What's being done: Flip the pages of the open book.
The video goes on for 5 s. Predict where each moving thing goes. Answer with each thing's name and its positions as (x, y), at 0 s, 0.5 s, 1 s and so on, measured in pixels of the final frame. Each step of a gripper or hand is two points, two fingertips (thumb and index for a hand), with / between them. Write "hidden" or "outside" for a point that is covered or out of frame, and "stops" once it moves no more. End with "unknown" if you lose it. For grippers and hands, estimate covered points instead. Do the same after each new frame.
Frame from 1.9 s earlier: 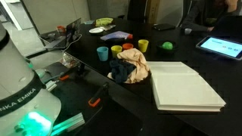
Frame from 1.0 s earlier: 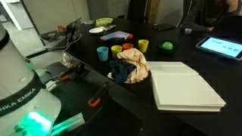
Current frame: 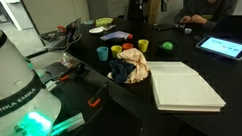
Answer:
silver foil snack bag: (108, 27) (108, 27) (109, 27) (119, 26) (139, 24) (145, 22) hidden hidden (185, 23) (186, 24) (187, 24)
human hand on the left: (189, 17)/(190, 20) (131, 22)/(128, 24) (119, 22)/(115, 24) (127, 22)/(124, 24) (142, 20)/(140, 21) (146, 15)/(144, 16) outside outside (187, 15)/(185, 17) (188, 14)/(186, 16) outside
gripper: (166, 12)/(147, 16) (182, 36)/(164, 34) (184, 61)/(169, 52) (180, 64)/(167, 54) (178, 70)/(168, 58) (179, 86)/(174, 70) (186, 99)/(180, 80) (185, 108)/(179, 89) (183, 107)/(178, 87) (183, 107)/(179, 86) (182, 106)/(179, 85)

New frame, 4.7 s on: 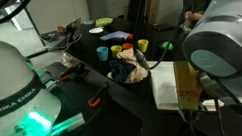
white book pages: (185, 89) (186, 88) (186, 87) (187, 85) (186, 80) (185, 76) (180, 67) (175, 59) (170, 61) (170, 63) (170, 64)
human hand on the left: (189, 14)/(188, 16) outside outside outside outside outside outside outside (191, 15)/(189, 17) (197, 9)/(197, 10) (204, 1)/(207, 1)
human hand on the right: (192, 14)/(190, 17) outside outside outside outside outside outside (195, 28)/(191, 31) (195, 27)/(191, 30) (196, 27)/(193, 30) (198, 27)/(195, 30)
gripper: (183, 106)/(179, 86) (183, 104)/(179, 84) (183, 99)/(178, 79) (185, 93)/(179, 74) (184, 86)/(177, 69) (183, 77)/(176, 61) (179, 65)/(171, 52) (171, 56)/(162, 46) (159, 62)/(151, 53) (163, 57)/(153, 49) (169, 46)/(158, 39)

